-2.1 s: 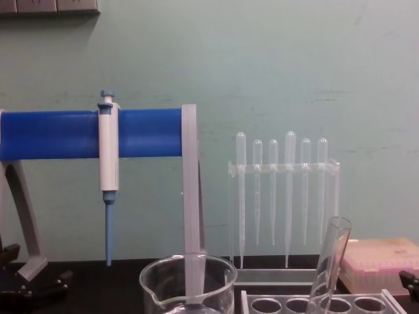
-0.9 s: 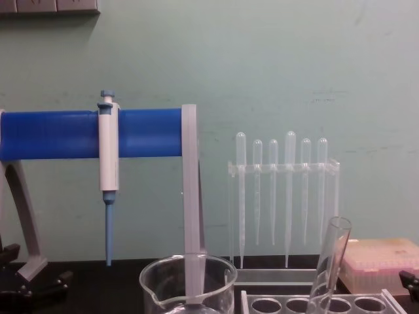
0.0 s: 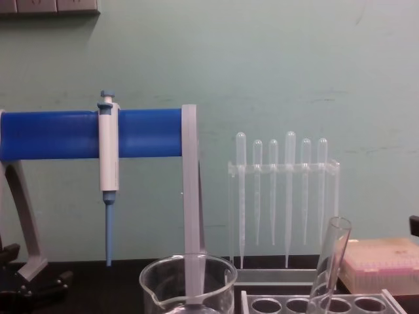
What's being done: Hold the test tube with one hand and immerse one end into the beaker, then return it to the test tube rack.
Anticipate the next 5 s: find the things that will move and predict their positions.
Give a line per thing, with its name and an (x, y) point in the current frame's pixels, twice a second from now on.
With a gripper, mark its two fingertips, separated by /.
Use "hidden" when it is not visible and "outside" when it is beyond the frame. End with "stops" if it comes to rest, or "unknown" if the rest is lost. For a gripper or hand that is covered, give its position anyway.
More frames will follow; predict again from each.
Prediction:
glass test tube: (321, 296) (321, 296) (321, 296) (321, 296) (321, 296) (321, 296) (321, 296) (321, 291) (321, 286) (320, 265) (318, 234)
robot's right gripper: (417, 227)/outside outside (396, 298)/(394, 255) (344, 297)/(348, 253) (322, 291)/(328, 246) (314, 286)/(322, 243) (314, 278)/(319, 248) (319, 267)/(321, 255) (319, 264)/(321, 253) (317, 229)/(319, 218) (314, 192)/(316, 183)

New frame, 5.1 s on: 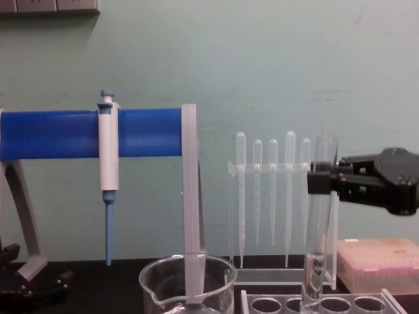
glass test tube: (318, 228) (311, 199) (289, 168) (259, 148) (248, 144) (250, 143) (253, 142) stops
robot's right gripper: (313, 184)/(316, 176) (303, 152)/(306, 145) (281, 118)/(285, 113) (244, 91)/(249, 88) (240, 92)/(245, 88) (245, 89)/(250, 85) stops

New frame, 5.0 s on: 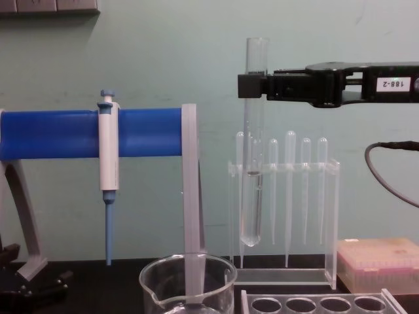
glass test tube: (254, 142) (250, 138) (215, 134) (197, 172) (194, 211) (196, 242) (198, 266) (203, 276) stops
robot's right gripper: (245, 89)/(250, 86) (240, 83)/(246, 80) (203, 79)/(209, 76) (184, 122)/(191, 117) (183, 166)/(190, 159) (180, 202)/(187, 193) (185, 227)/(191, 218) (189, 238)/(195, 229) stops

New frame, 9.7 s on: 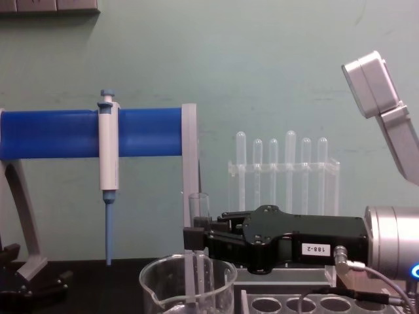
glass test tube: (203, 277) (203, 277) (203, 277) (193, 252) (184, 228) (196, 188) (235, 153) (276, 159) (291, 190) (306, 222) (316, 246)
robot's right gripper: (189, 239)/(196, 230) (189, 239)/(196, 230) (189, 239)/(196, 230) (189, 238)/(195, 229) (168, 196)/(175, 189) (180, 137)/(187, 132) (224, 88)/(229, 84) (292, 116)/(295, 110) (315, 164)/(317, 157) (309, 194)/(311, 186) (308, 211)/(310, 202)

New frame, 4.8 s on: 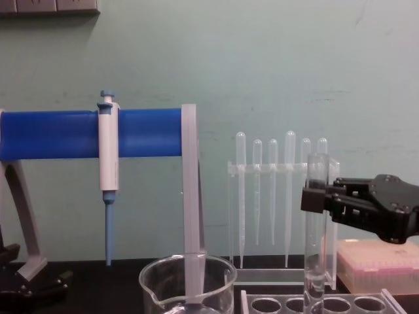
glass test tube: (316, 241) (318, 252) (320, 263) (322, 273) (318, 282) (324, 290) (327, 294) stops
robot's right gripper: (306, 200)/(309, 192) (312, 220)/(314, 210) (315, 232)/(317, 222) (316, 240)/(319, 229) (313, 250)/(316, 239) (312, 254)/(316, 242) (307, 263)/(316, 232) (322, 217)/(338, 179) (359, 141)/(386, 124) (382, 198)/outside (397, 232)/outside

